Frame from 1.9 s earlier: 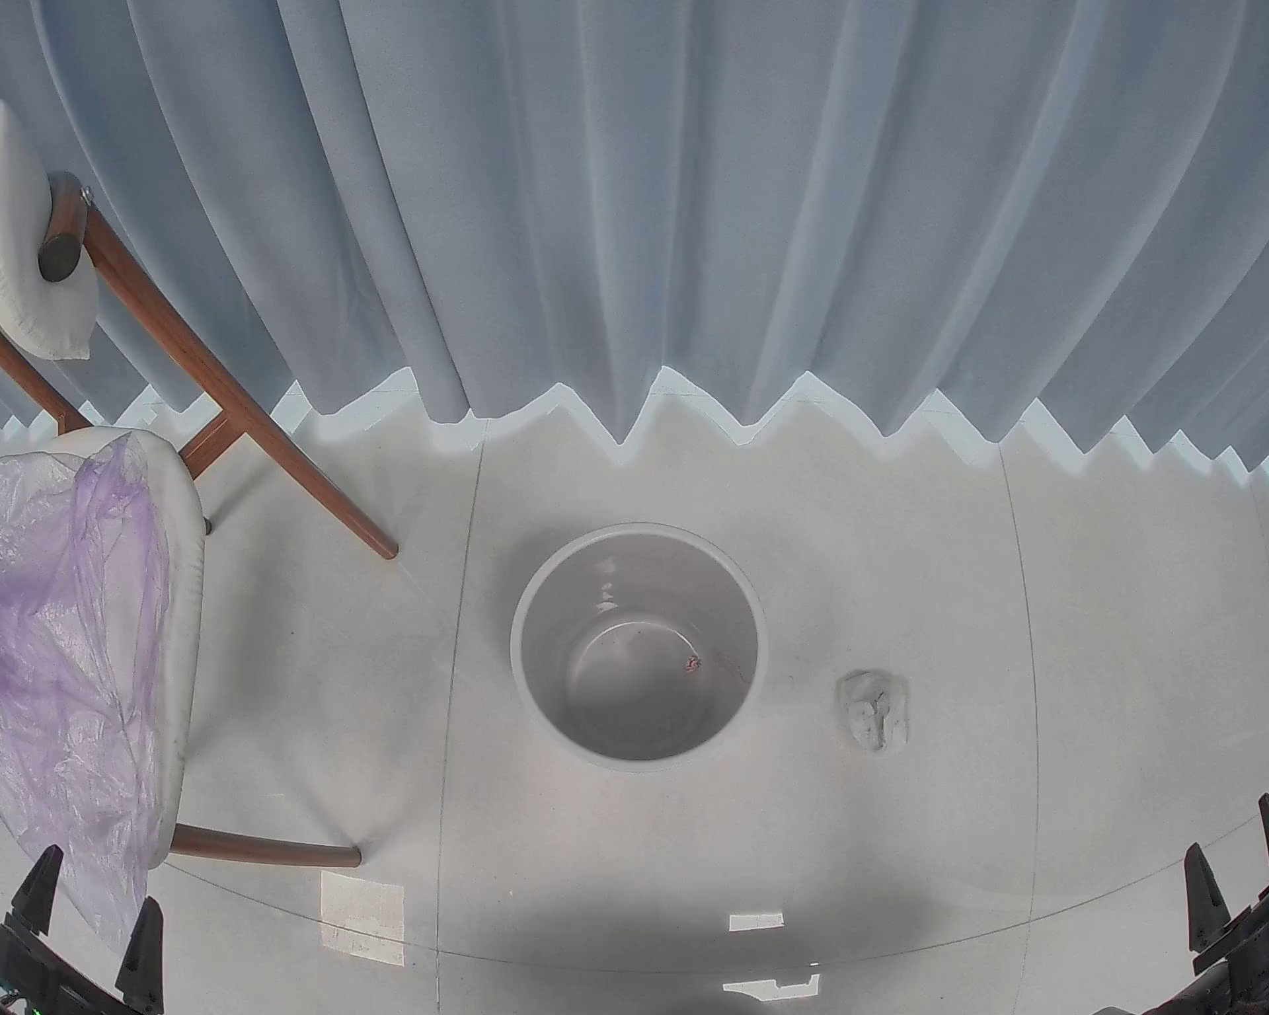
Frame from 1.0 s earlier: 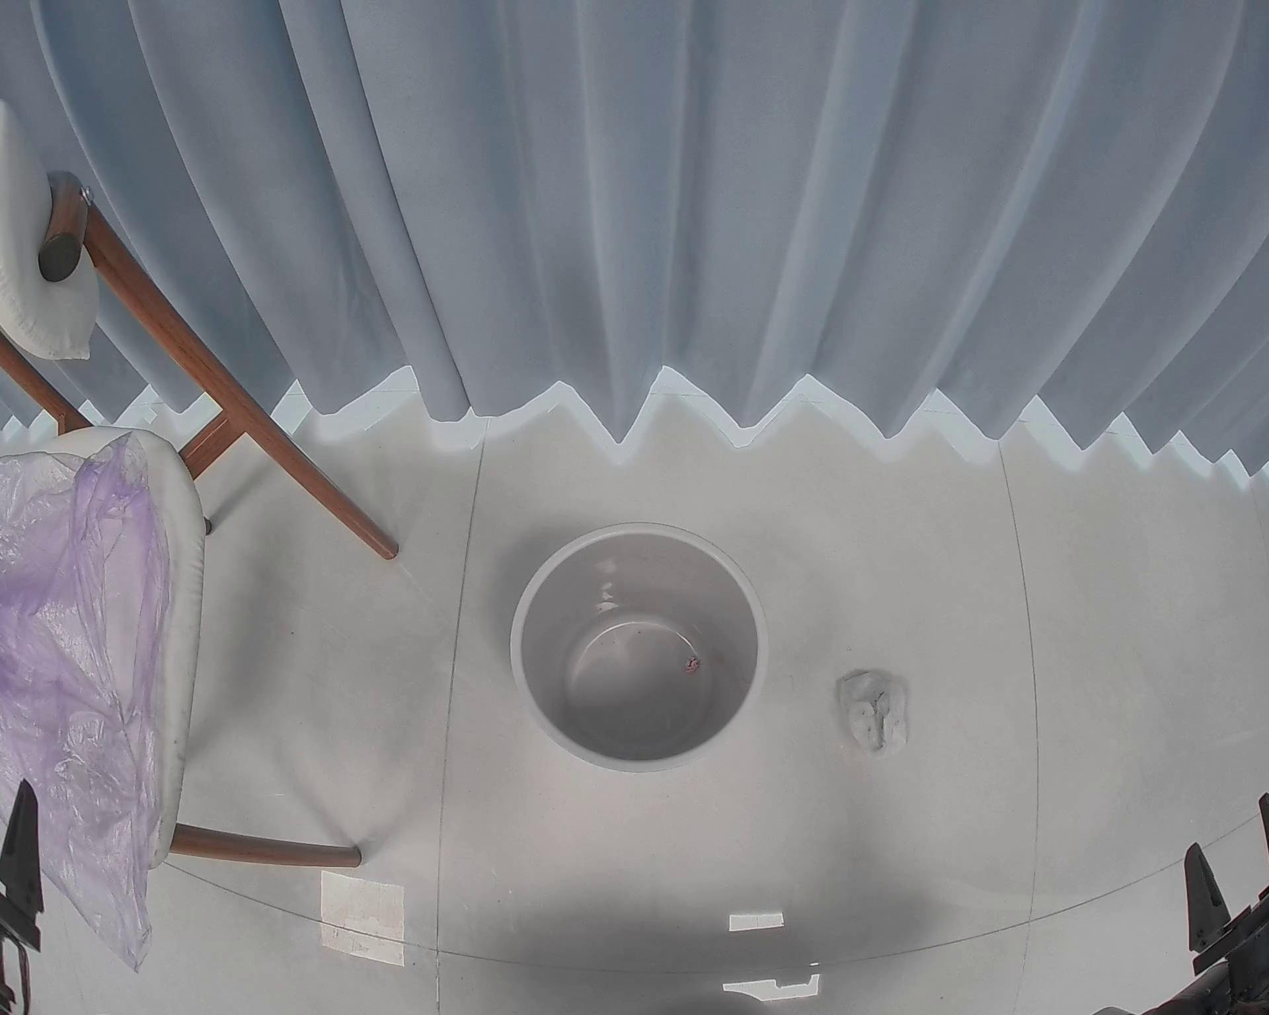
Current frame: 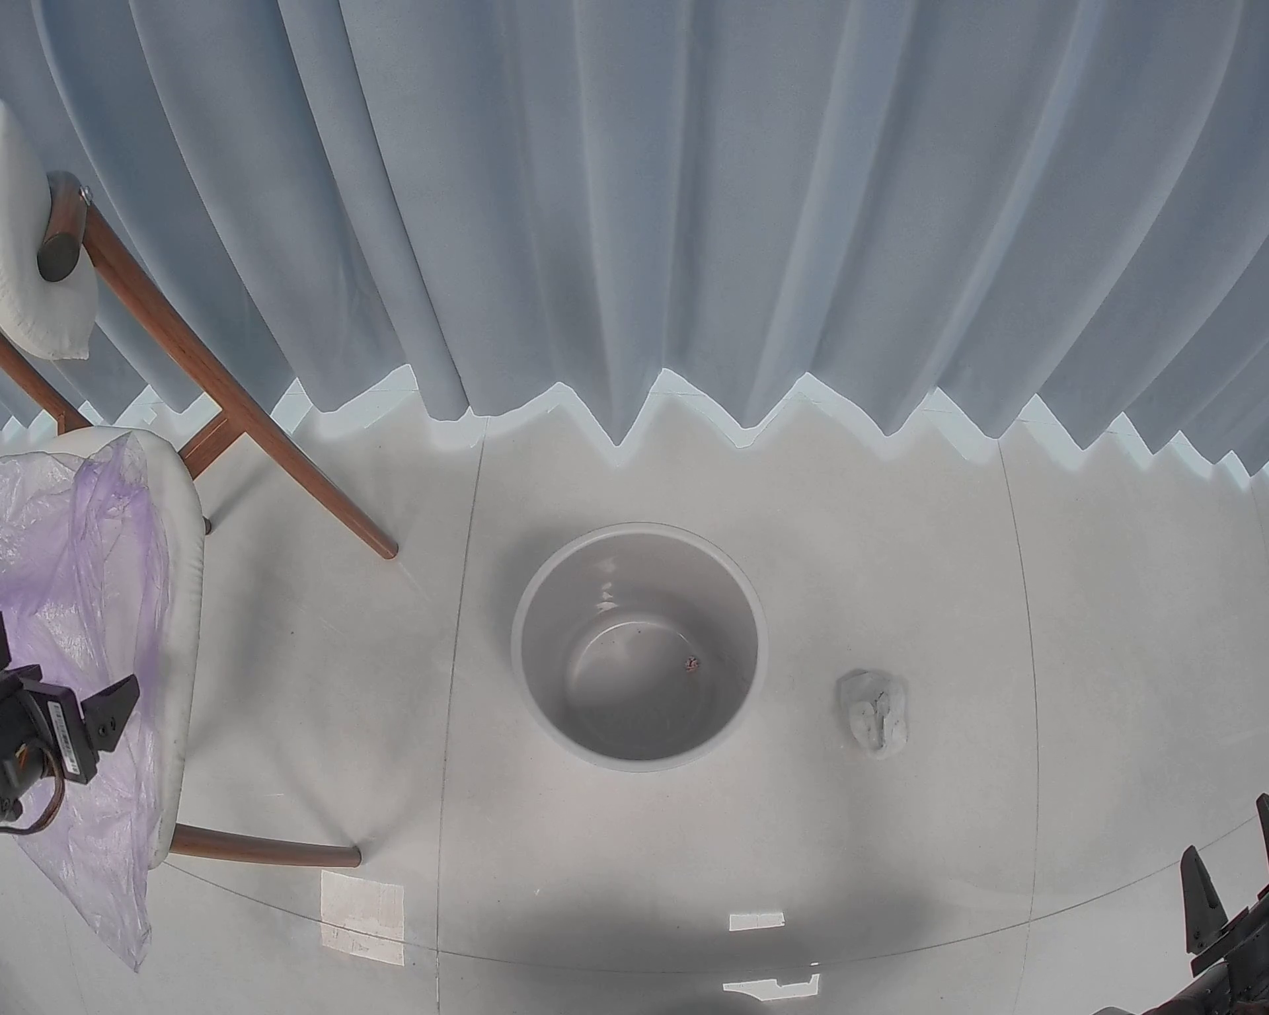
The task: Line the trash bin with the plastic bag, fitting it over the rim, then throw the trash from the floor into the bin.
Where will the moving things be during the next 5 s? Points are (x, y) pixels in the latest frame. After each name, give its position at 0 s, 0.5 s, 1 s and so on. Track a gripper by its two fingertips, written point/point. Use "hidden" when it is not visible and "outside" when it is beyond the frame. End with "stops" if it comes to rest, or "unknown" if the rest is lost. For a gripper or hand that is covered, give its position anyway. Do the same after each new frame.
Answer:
purple plastic bag: (75, 664) (75, 664) (81, 664) (103, 658) (197, 634) (308, 601) (435, 583) (563, 578) (623, 592) (611, 630) (576, 635)
robot's left gripper: (41, 670)/(132, 683) (92, 651)/(185, 665) (134, 665)/(138, 666) (144, 599)/(149, 599) (260, 570)/(264, 572) (396, 511)/(400, 514) (500, 444)/(505, 445) (555, 441)/(560, 442) (523, 525)/(529, 527) (486, 610)/(491, 613) (450, 575)/(455, 578)

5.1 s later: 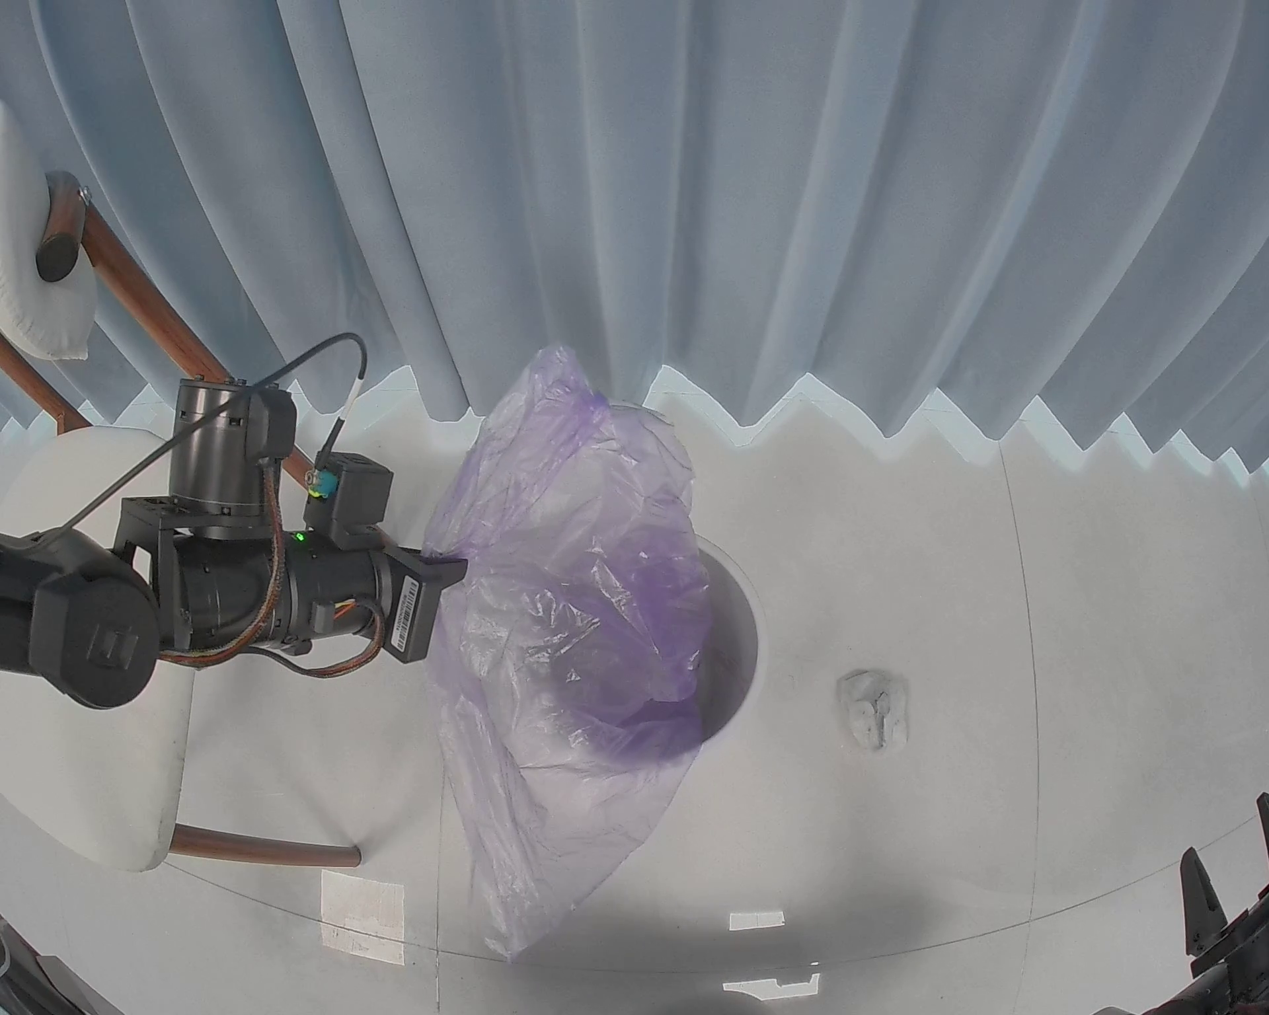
purple plastic bag: (569, 634) (568, 640) (567, 647) (562, 657) (566, 671) (558, 682) (564, 684) (586, 650) (591, 647) stops
robot's left gripper: (456, 565)/(462, 568) (472, 566)/(477, 569) (486, 547)/(491, 550) (490, 557)/(495, 561) (506, 579)/(511, 583) (502, 584)/(507, 588) (519, 561)/(524, 565) (564, 535)/(570, 537) (579, 533)/(584, 536) (572, 525)/(578, 527) (578, 518)/(584, 520)
robot's right gripper: (1191, 853)/(1260, 804) (1239, 737)/outside (1062, 597)/(1120, 582) (820, 580)/(897, 567) (758, 506)/(814, 502) (691, 541)/(696, 540) (667, 642)/(671, 640) (724, 624)/(729, 623) (774, 728)/(779, 725) (599, 814)/(604, 811) (478, 802)/(483, 798)

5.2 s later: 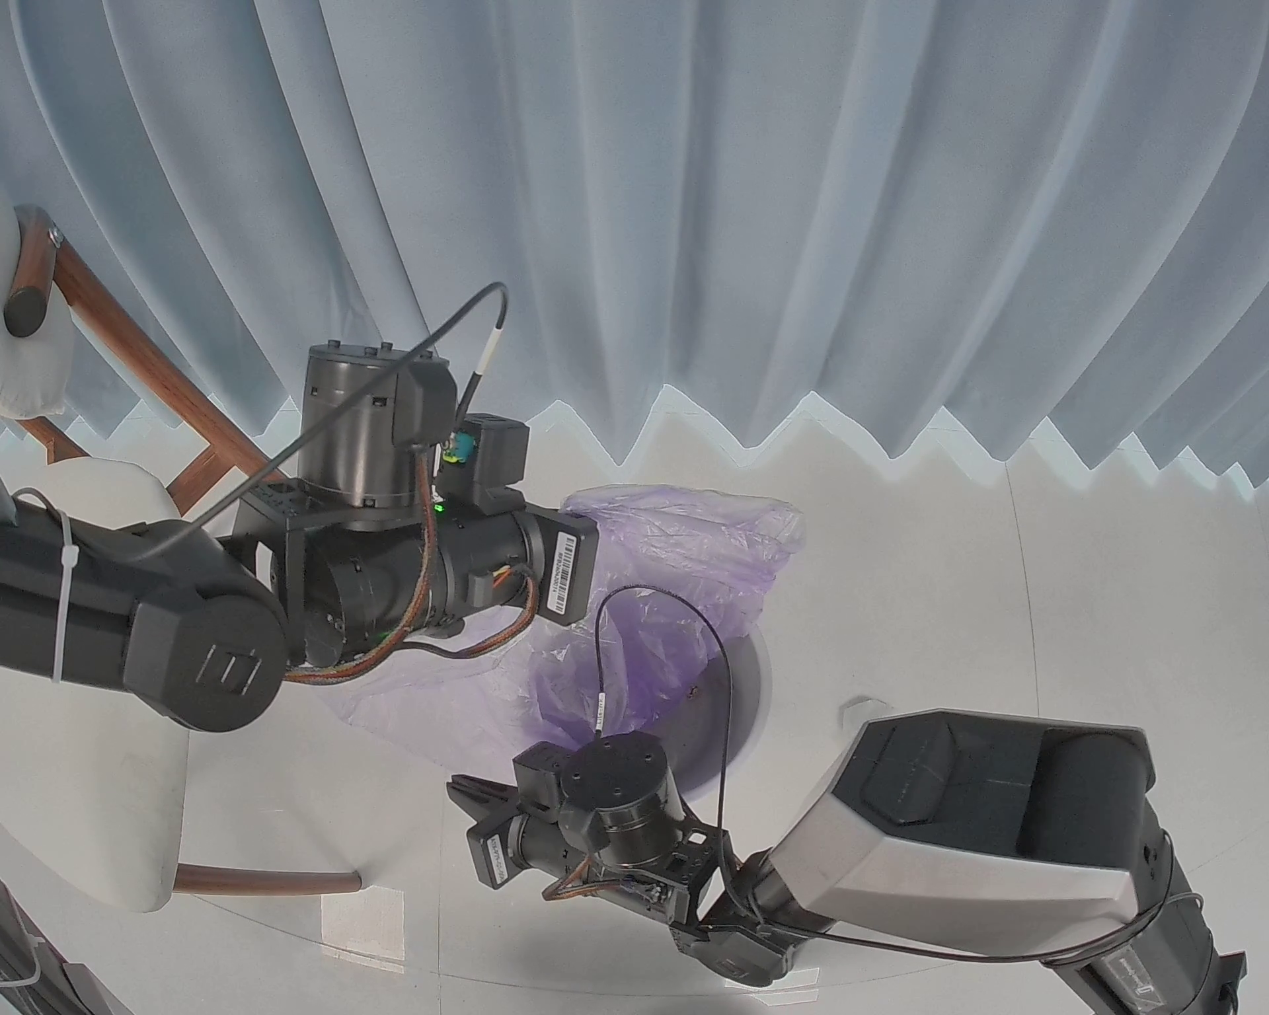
purple plastic bag: (595, 642) (605, 626) (625, 619) (628, 641) (628, 651) (633, 658) (634, 660) (635, 659) (638, 655) (643, 661) (658, 668)
robot's left gripper: (583, 520)/(590, 522) (589, 532)/(595, 534) (590, 552)/(596, 554) (580, 583)/(586, 585) (599, 605)/(605, 607) (618, 617)/(624, 619) (618, 618)/(624, 621) (619, 620)/(625, 623) (623, 616)/(629, 619) (526, 564)/(648, 606) (455, 649)/(566, 698)
robot's right gripper: (457, 790)/(462, 787) (537, 696)/(543, 694) (658, 662)/(663, 661) (652, 765)/(658, 762) (739, 732)/(795, 734) (745, 534)/(823, 598) (741, 554)/(820, 614) (711, 566)/(789, 620) (744, 573)/(749, 576) (775, 579)/(780, 580) (795, 596)/(800, 596)

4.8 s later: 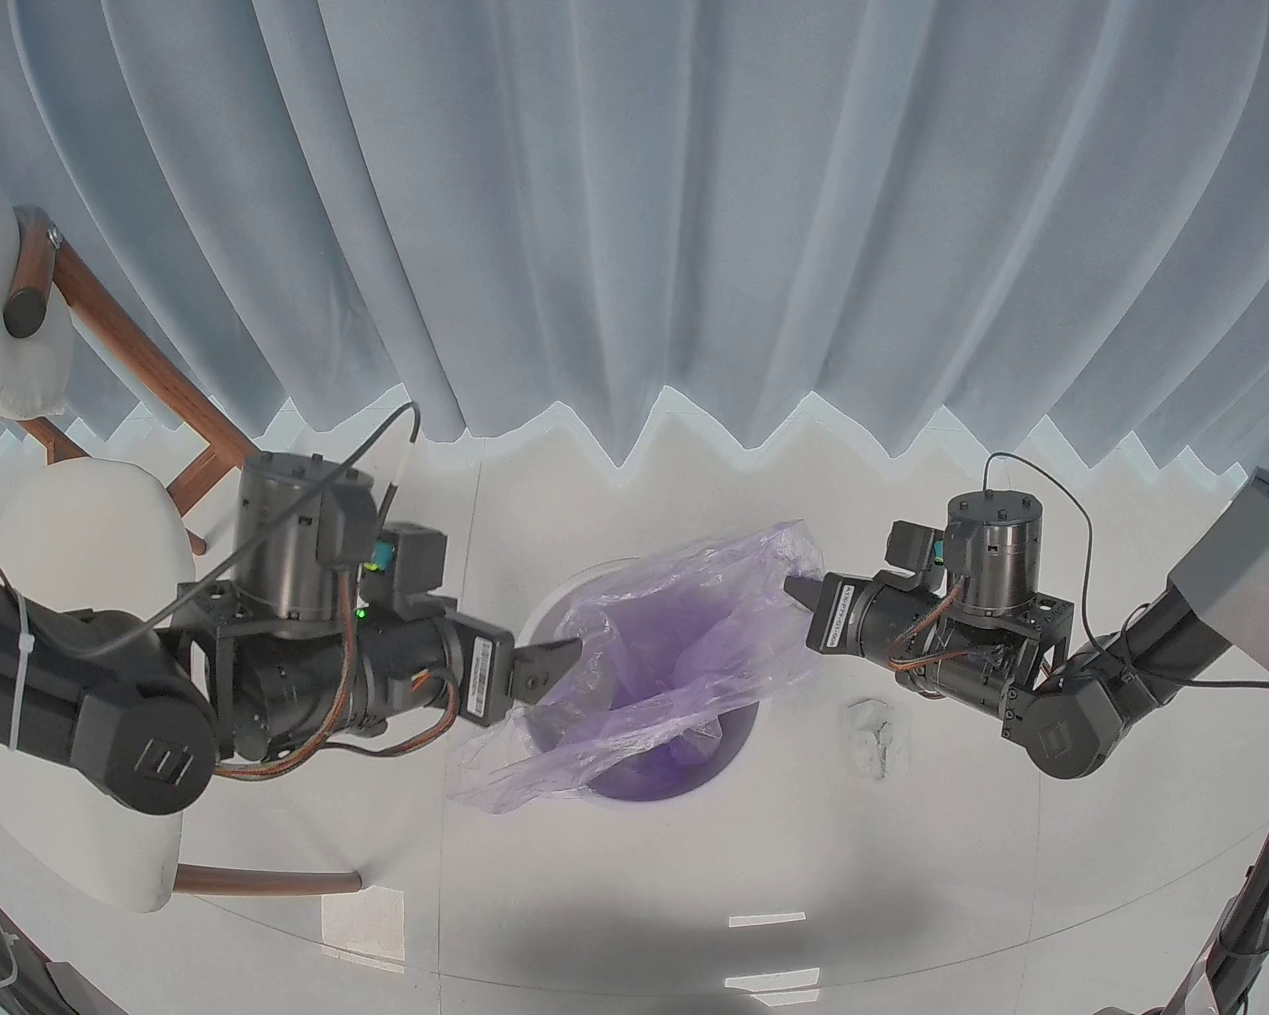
purple plastic bag: (654, 664) (658, 668) (652, 654) (645, 630) (640, 615) (640, 636) (638, 650) (633, 656) (631, 663) (631, 670) (643, 638)
robot's left gripper: (458, 605)/(574, 646) (477, 644)/(585, 691) (548, 632)/(553, 633) (531, 554)/(535, 553) (539, 512)/(542, 511) (510, 566)/(513, 564) (502, 618)/(505, 616) (498, 611)/(501, 609) (473, 638)/(477, 636) (480, 650)/(483, 648) (466, 571)/(470, 569)
robot's right gripper: (791, 588)/(796, 588) (797, 596)/(802, 596) (792, 574)/(797, 574) (810, 528)/(814, 528) (793, 506)/(797, 506) (774, 560)/(778, 560) (771, 584)/(775, 583) (801, 527)/(856, 546) (780, 523)/(842, 562) (711, 558)/(786, 590) (806, 517)/(810, 518)

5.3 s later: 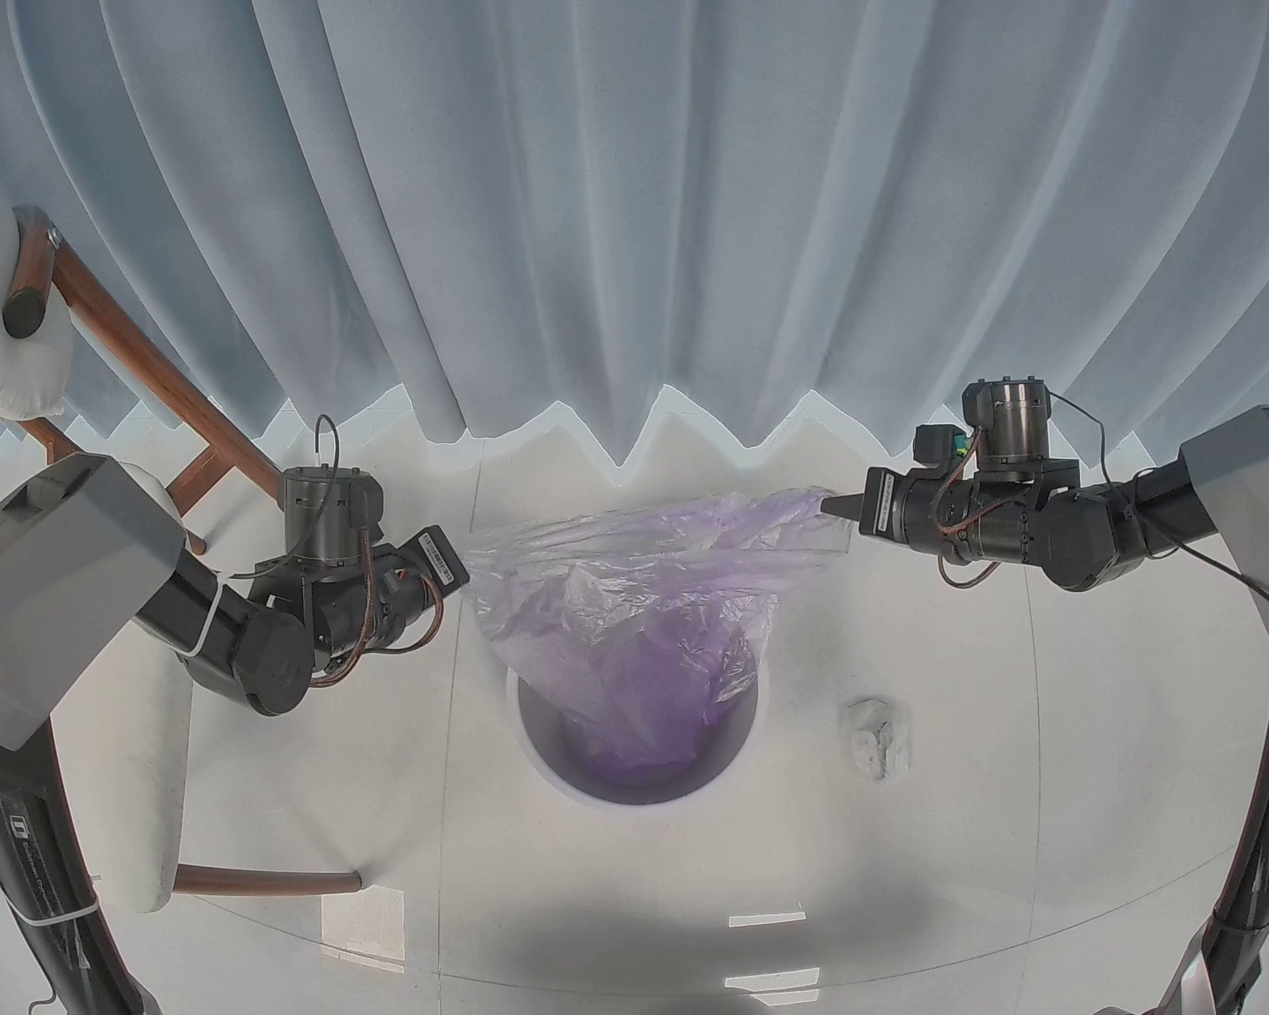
purple plastic bag: (650, 619) (650, 627) (649, 635) (644, 637) (640, 648) (638, 662) stops
robot's left gripper: (453, 566)/(457, 564) (449, 622)/(452, 620) (455, 664)/(458, 662) (457, 625)/(460, 623) (453, 675)/(456, 673) (456, 713)/(460, 711) (418, 731)/(476, 703) (326, 708)/(391, 664) (347, 687)/(393, 638) (457, 596)/(534, 610) (540, 556)/(619, 606)
robot's right gripper: (827, 512)/(830, 513) (822, 577)/(826, 578) (812, 637)/(815, 637) (793, 589)/(796, 590) (795, 628)/(799, 628) (819, 662)/(824, 662) (803, 654)/(867, 662) (906, 589)/(960, 631) (954, 623)/(1014, 660) (982, 634)/(1041, 668) (989, 625)/(1047, 658)

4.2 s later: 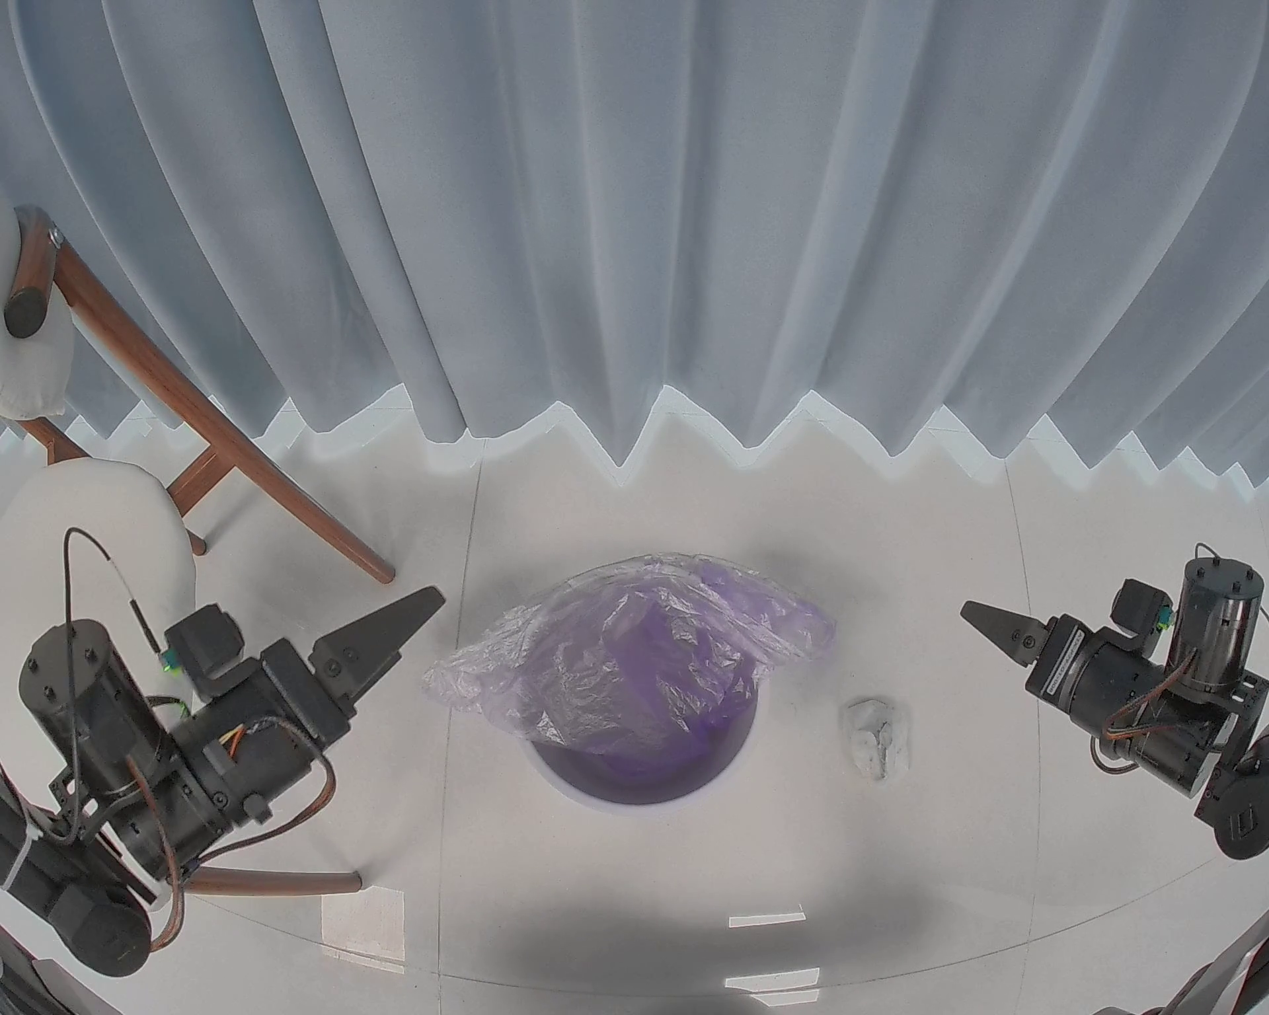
purple plastic bag: (640, 658) (640, 658) (640, 658) (646, 659) (649, 670) (644, 692) (644, 692) (644, 696) stops
robot's left gripper: (393, 650)/(434, 600) (502, 575)/(585, 615) (554, 575)/(629, 631) (592, 631)/(611, 647) (634, 766)/(637, 770) (623, 860)/(626, 864) (627, 858)/(630, 862) (621, 840)/(645, 870) (540, 837)/(618, 889) (488, 862)/(562, 833) (497, 824)/(560, 788)
robot's right gripper: (969, 615)/(1028, 651) (990, 635)/(1048, 668) (986, 616)/(1043, 650) (984, 614)/(1042, 647) (935, 598)/(999, 631) (819, 694)/(897, 711) (741, 722)/(798, 733) (757, 722)/(762, 723) (769, 723)/(774, 724) stops

